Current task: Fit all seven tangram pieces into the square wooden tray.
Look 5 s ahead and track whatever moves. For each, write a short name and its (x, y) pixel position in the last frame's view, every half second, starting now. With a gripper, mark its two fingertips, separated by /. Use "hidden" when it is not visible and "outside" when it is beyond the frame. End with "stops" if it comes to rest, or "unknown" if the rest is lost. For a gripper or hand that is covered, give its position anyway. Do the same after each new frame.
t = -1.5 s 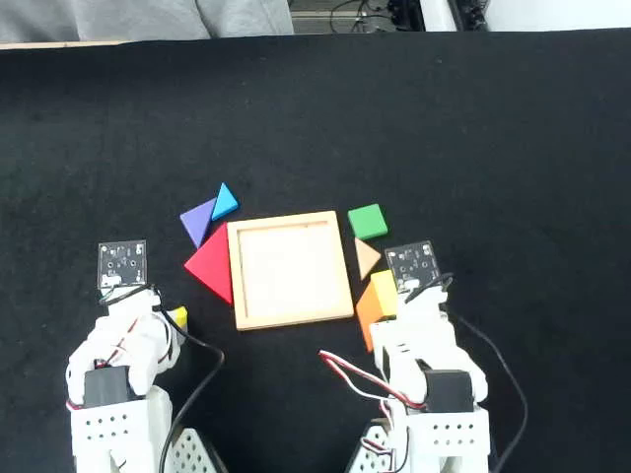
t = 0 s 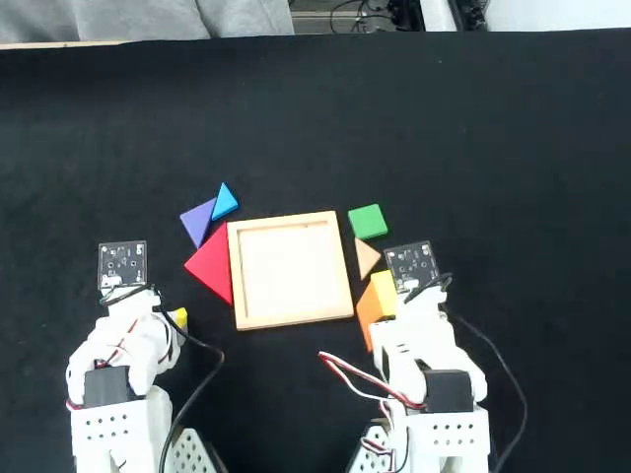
large yellow triangle: (398, 291) (398, 291) (398, 291) (398, 291) (398, 291) (403, 292) (415, 294) (427, 296) stops
right gripper: (390, 320)/(406, 317) (394, 318)/(410, 315) (397, 316)/(414, 312) (394, 305)/(412, 300) (386, 288)/(405, 280) (391, 276)/(409, 267) (413, 273)/(432, 263) (435, 269)/(454, 259) (444, 284)/(465, 262) (434, 327)/(436, 280) (424, 333)/(427, 275)

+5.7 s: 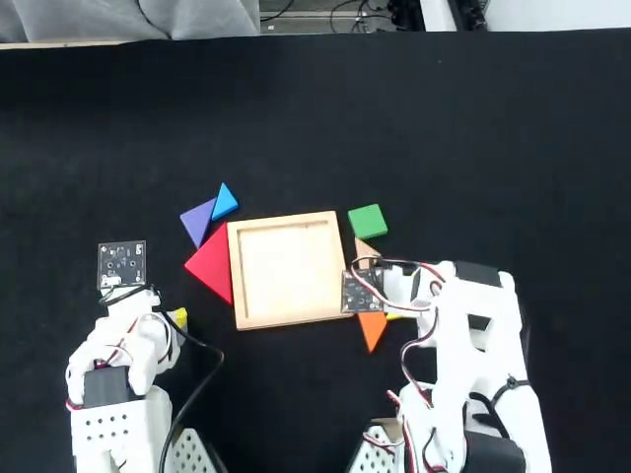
large yellow triangle: (429, 299) (429, 299) (429, 297) (429, 299) (430, 274) (367, 336) (367, 385) (367, 385) (367, 385) (371, 380) (375, 374)
left gripper: (181, 315)/(158, 320) (181, 315)/(158, 320) (181, 315)/(158, 320) (181, 315)/(158, 320) (181, 315)/(158, 320) (181, 315)/(158, 320) (181, 315)/(158, 320) (181, 315)/(158, 320) (181, 315)/(158, 320) (175, 315)/(152, 320) (169, 314)/(146, 320)
right gripper: (425, 331)/(427, 275) (422, 325)/(424, 274) (428, 315)/(428, 271) (427, 317)/(427, 273) (424, 292)/(426, 248) (316, 291)/(310, 257) (326, 323)/(319, 287) (354, 358)/(346, 321) (353, 389)/(345, 355) (351, 391)/(343, 359) (348, 393)/(341, 364)

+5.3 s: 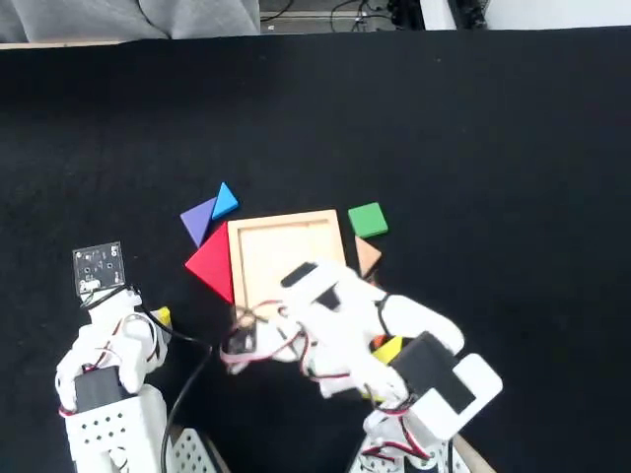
large yellow triangle: (378, 371) (378, 338) (379, 332) (379, 332) (379, 332) (366, 316) (344, 289) (322, 262) (316, 256) (312, 261) (306, 270)
orange parallelogram: (376, 317) (379, 303) hidden hidden (385, 290) hidden hidden hidden (384, 292) (383, 292) hidden
right gripper: (347, 394)/(340, 367) (360, 322)/(356, 291) (374, 337)/(375, 296) (381, 353)/(383, 308) (381, 359)/(384, 314) (362, 342)/(369, 301) (333, 312)/(345, 276) (304, 282)/(322, 251) (328, 255)/(343, 237) (337, 277)/(349, 256) (325, 298)/(335, 274)

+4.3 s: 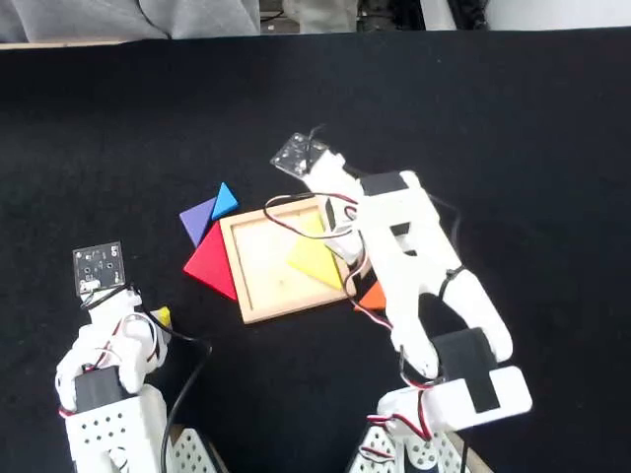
large yellow triangle: (315, 256) (306, 269) (306, 271) (301, 275) (296, 280) (290, 286) (290, 286) (287, 298) stops
square wooden tray: (287, 259) (290, 266) (290, 266) (290, 266) (290, 266) (290, 266) (290, 266) (287, 272) stops
left gripper: (165, 313)/(142, 320) (165, 313)/(142, 320) (165, 313)/(142, 320) (165, 313)/(142, 320) (165, 313)/(142, 320) (165, 313)/(142, 320) (165, 313)/(142, 320) (165, 313)/(142, 320) (153, 299)/(130, 307) (157, 287)/(134, 295) (175, 273)/(149, 276)
right gripper: (345, 260)/(359, 243) (325, 302)/(334, 276) (324, 292)/(335, 271) (320, 287)/(332, 268) (316, 283)/(328, 266) (312, 280)/(324, 263) (296, 268)/(311, 253) (283, 279)/(299, 265) (301, 265)/(319, 252) (337, 260)/(357, 248) (368, 272)/(390, 264)

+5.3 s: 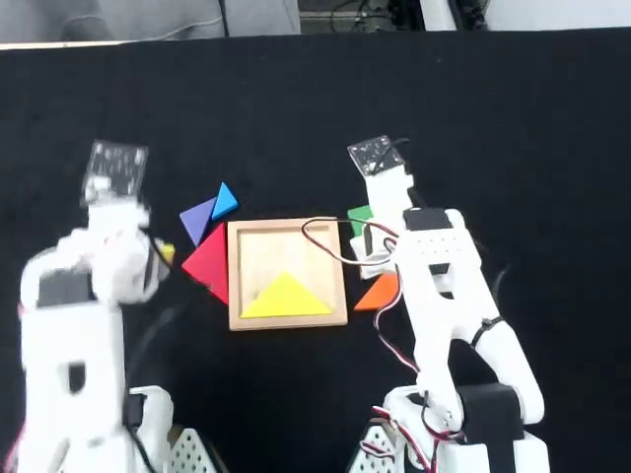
large red triangle: (211, 264) (211, 264) (211, 264) (211, 264) (209, 268) (195, 288) (179, 312) (175, 319) (175, 319) (173, 320) (168, 321)
left gripper: (171, 251)/(141, 253) (189, 251)/(154, 254) (207, 250)/(168, 254) (223, 249)/(178, 254) (225, 250)/(177, 254) (213, 257)/(168, 262) (171, 264)/(139, 272) (117, 322)/(96, 289) (172, 355)/(153, 300) (174, 361)/(160, 301) (173, 368)/(162, 306)
right gripper: (369, 273)/(390, 265) (374, 271)/(396, 264) (379, 269)/(401, 264) (384, 268)/(405, 263) (384, 268)/(405, 263) (384, 268)/(405, 263) (384, 270)/(405, 265) (384, 275)/(407, 269) (385, 283)/(412, 277) (381, 286)/(409, 278) (379, 288)/(407, 279)

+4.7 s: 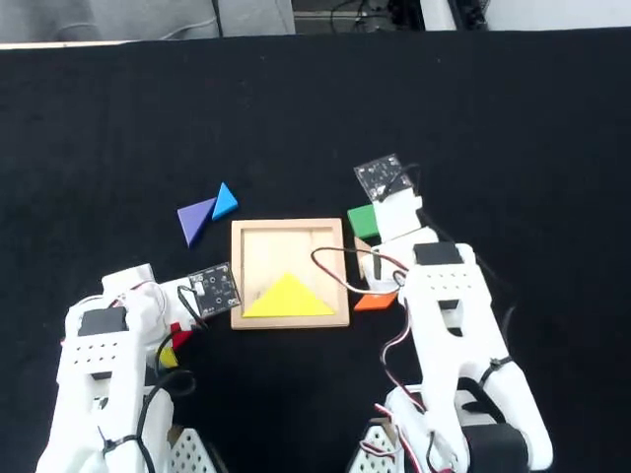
large red triangle: (173, 320) (166, 321) (169, 301) (173, 280) (184, 251) (213, 239) (240, 262) (245, 264) (250, 266) (246, 264) (213, 266)
left gripper: (172, 361)/(160, 302) (175, 372)/(164, 308) (170, 341)/(161, 295) (165, 310)/(159, 281) (177, 272)/(169, 256) (218, 248)/(204, 241) (249, 260)/(231, 260) (254, 268)/(232, 269) (259, 276)/(233, 279) (264, 246)/(234, 248) (278, 200)/(237, 209)
right gripper: (379, 288)/(407, 279) (379, 288)/(407, 279) (378, 290)/(406, 280) (378, 292)/(406, 282) (378, 293)/(405, 283) (390, 290)/(417, 282) (408, 286)/(436, 282) stops

